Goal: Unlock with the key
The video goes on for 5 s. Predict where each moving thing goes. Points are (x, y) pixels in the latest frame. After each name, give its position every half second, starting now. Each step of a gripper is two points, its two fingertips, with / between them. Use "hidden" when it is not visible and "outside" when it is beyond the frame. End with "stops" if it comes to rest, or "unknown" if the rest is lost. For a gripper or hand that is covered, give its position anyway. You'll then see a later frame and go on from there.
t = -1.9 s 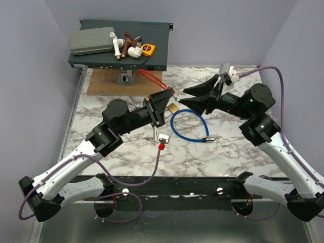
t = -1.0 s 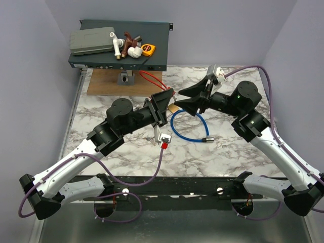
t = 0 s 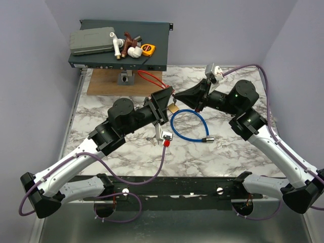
red cable padlock: (155, 82) (153, 80) (156, 81) (157, 82) (155, 82) (157, 86) (161, 95) (161, 104) (159, 109) (158, 112) (157, 115)
small keys of the red padlock: (175, 99) (173, 97) (174, 96) hidden hidden hidden hidden hidden hidden hidden (174, 114)
robot's left gripper: (172, 89)/(171, 92) (171, 88)/(170, 91) (173, 88)/(171, 91) (174, 89)/(173, 92) (173, 87)/(172, 91) (174, 78)/(174, 98) (164, 79)/(165, 106) (165, 103)/(165, 110) (166, 111)/(166, 111) (164, 116)/(164, 117) (163, 117)/(163, 117)
robot's right gripper: (175, 94)/(175, 94) (173, 92)/(173, 92) (170, 94)/(174, 86) (173, 94)/(179, 82) (168, 92)/(170, 87) (170, 93)/(171, 90) (173, 101)/(174, 99) (172, 106)/(173, 103) (171, 111)/(171, 105) (178, 109)/(181, 100) (175, 111)/(176, 105)

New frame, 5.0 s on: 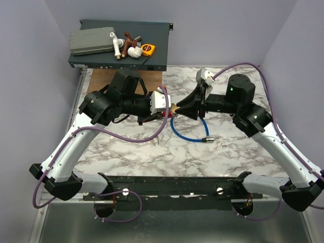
red cable padlock: (157, 115) (157, 115) (157, 114) (157, 114) (157, 113) (154, 111) hidden (158, 102) (159, 102) hidden (158, 113)
small keys of the red padlock: (174, 114) (174, 114) (174, 113) (175, 113) (175, 112) hidden hidden (173, 104) (175, 104) hidden (179, 115)
robot's left gripper: (163, 117)/(163, 117) (162, 115)/(162, 116) (162, 115)/(162, 115) (164, 114)/(164, 115) (164, 113)/(164, 114) (161, 111)/(161, 112) (158, 108)/(158, 109) (159, 101)/(159, 102) (161, 100)/(161, 100) (159, 101)/(159, 102) (164, 114)/(164, 115)
robot's right gripper: (175, 111)/(176, 105) (175, 108)/(178, 99) (177, 109)/(180, 99) (175, 113)/(176, 106) (175, 109)/(175, 109) (172, 108)/(172, 108) (169, 104)/(169, 104) (170, 100)/(170, 100) (173, 97)/(174, 97) (181, 91)/(181, 86) (173, 109)/(172, 94)

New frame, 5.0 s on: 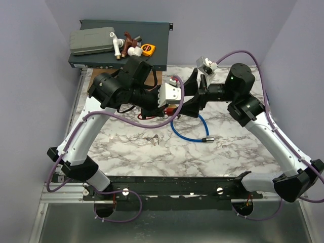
robot's left gripper: (164, 115)/(164, 115) (164, 117)/(164, 117) (163, 117)/(163, 118) (160, 118)/(160, 119) (150, 120)/(151, 129) (155, 92)/(158, 111) (161, 98)/(163, 111) (166, 107)/(167, 110) (167, 108)/(167, 109) (168, 108)/(168, 109) (163, 105)/(163, 106)
robot's right gripper: (173, 109)/(172, 94) (168, 118)/(168, 105) (167, 115)/(167, 112) (166, 115)/(166, 112) (170, 113)/(171, 110) (168, 114)/(169, 112) (168, 115)/(168, 112) (167, 113)/(168, 110) (169, 109)/(169, 107) (174, 104)/(175, 102) (174, 103)/(175, 101)

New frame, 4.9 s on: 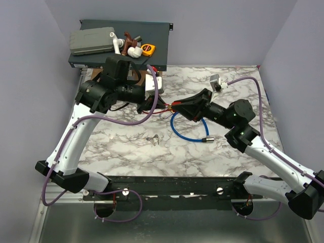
red cable padlock: (161, 108) (164, 110) (161, 107) (154, 110) (153, 113) hidden hidden hidden (152, 111) (147, 114) (130, 127)
small keys of the red padlock: hidden hidden (180, 105) (175, 111) hidden hidden hidden hidden hidden hidden hidden
robot's left gripper: (164, 105)/(164, 106) (167, 110)/(167, 111) (165, 104)/(165, 104) (154, 106)/(154, 106) (154, 111)/(154, 111) (153, 110)/(153, 110) (153, 110)/(153, 110) (157, 110)/(157, 111) (146, 102)/(146, 102) (128, 73)/(140, 96) (99, 78)/(118, 97)
robot's right gripper: (174, 103)/(175, 101) (176, 100)/(177, 98) (176, 97)/(177, 95) (171, 95)/(175, 80) (160, 115)/(161, 102) (160, 118)/(161, 112) (156, 120)/(156, 118) (160, 119)/(160, 116) (165, 114)/(165, 111) (161, 119)/(162, 117) (146, 127)/(147, 125)

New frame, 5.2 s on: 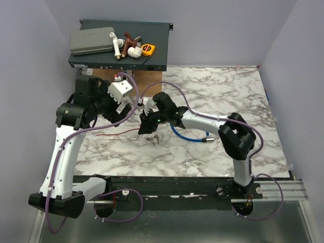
red cable padlock: (121, 133) (119, 134) (116, 136) stops
robot's left gripper: (112, 100)/(126, 115) (120, 117)/(131, 131) (121, 122)/(132, 135) (121, 123)/(132, 136) (122, 123)/(133, 136) (123, 122)/(134, 134) (128, 122)/(138, 135) (134, 124)/(139, 141) (138, 123)/(141, 137) (143, 130)/(144, 134) (144, 132)/(144, 132)
robot's right gripper: (139, 132)/(140, 130) (133, 137)/(134, 135) (129, 133)/(134, 126) (142, 132)/(147, 126) (145, 140)/(149, 135) (148, 138)/(148, 137) (151, 138)/(151, 138) (151, 130)/(151, 130) (147, 131)/(147, 131) (146, 132)/(146, 132) (146, 132)/(148, 128)

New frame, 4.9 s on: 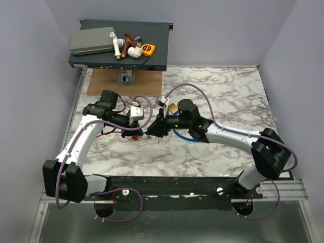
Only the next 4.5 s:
small silver keys on a ring: (145, 134) (146, 131) (147, 132) (147, 132) (148, 132) (180, 121) (208, 110) (226, 104) (233, 101) (238, 97)
robot's left gripper: (144, 133)/(144, 134) (144, 130)/(144, 131) (145, 132)/(145, 132) (145, 131)/(145, 131) (145, 126)/(146, 133) (147, 107)/(148, 124) (179, 123)/(175, 137) (197, 129)/(196, 141) (200, 134)/(200, 145) (200, 137)/(201, 144)
robot's right gripper: (146, 133)/(147, 130) (148, 128)/(149, 123) (147, 128)/(148, 123) (146, 132)/(147, 128) (147, 130)/(147, 130) (178, 114)/(178, 114) (215, 106)/(215, 106) (228, 103)/(228, 103) (235, 101)/(235, 101) (239, 97)/(239, 97)

